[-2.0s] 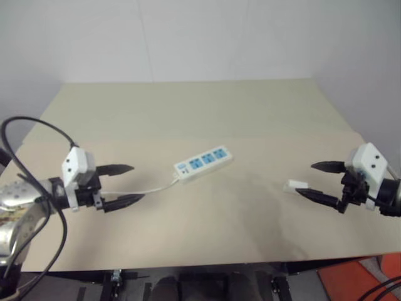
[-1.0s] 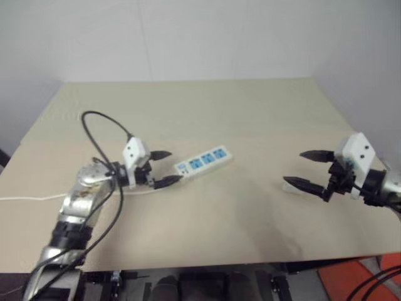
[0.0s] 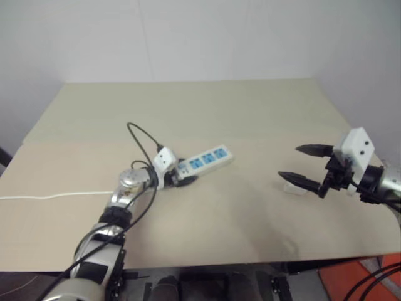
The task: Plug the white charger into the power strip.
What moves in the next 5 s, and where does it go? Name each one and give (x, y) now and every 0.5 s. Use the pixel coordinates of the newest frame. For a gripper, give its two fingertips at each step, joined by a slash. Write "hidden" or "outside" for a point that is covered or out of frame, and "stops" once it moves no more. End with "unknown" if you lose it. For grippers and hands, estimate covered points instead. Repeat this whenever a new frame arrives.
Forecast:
white power strip with blue sockets: (203, 163) (208, 182) (213, 199) (211, 199) (215, 196) (216, 194) (216, 196) (221, 203) stops
white charger: (297, 187) (298, 187) (299, 187) (298, 187) (301, 190) (301, 191) (303, 191) (304, 191) (303, 190) (301, 188) (273, 183)
left gripper: (188, 160)/(199, 177) (190, 174)/(197, 196) (197, 187)/(200, 215) (194, 187)/(197, 213) (197, 186)/(200, 212) (196, 186)/(202, 209) (196, 187)/(202, 211) (200, 191)/(204, 216) stops
right gripper: (295, 148)/(278, 172) (293, 145)/(276, 169) (282, 150)/(267, 175) (281, 150)/(266, 176) (279, 148)/(266, 175) (278, 149)/(265, 175) (284, 146)/(271, 172) (291, 164)/(284, 187) (293, 176)/(291, 200) (292, 179)/(289, 196) (266, 175)/(263, 190)

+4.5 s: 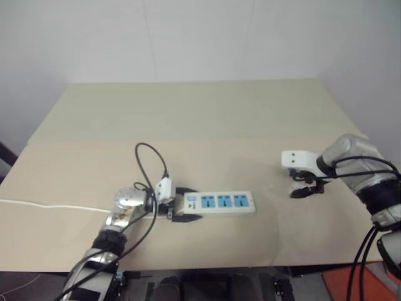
white charger: (301, 188) (273, 183) (245, 179) (218, 177) (205, 190) (200, 185) (196, 184) (200, 189) (198, 191) (199, 193) (203, 196)
right gripper: (292, 179)/(289, 196) (266, 175)/(263, 190) (240, 170)/(236, 183) (213, 169)/(209, 179) (201, 181)/(197, 193) (195, 176)/(190, 187) (191, 175)/(186, 186) (195, 180)/(191, 191) (193, 182)/(189, 193) (194, 184)/(190, 196) (199, 187)/(194, 199)

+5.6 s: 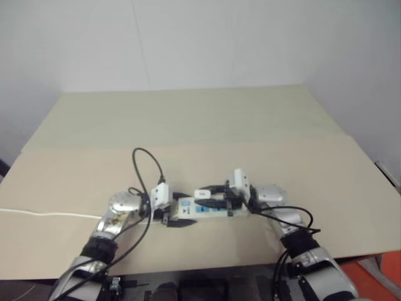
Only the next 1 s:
right gripper: (199, 189)/(194, 201) (204, 188)/(200, 207) (219, 184)/(216, 209)

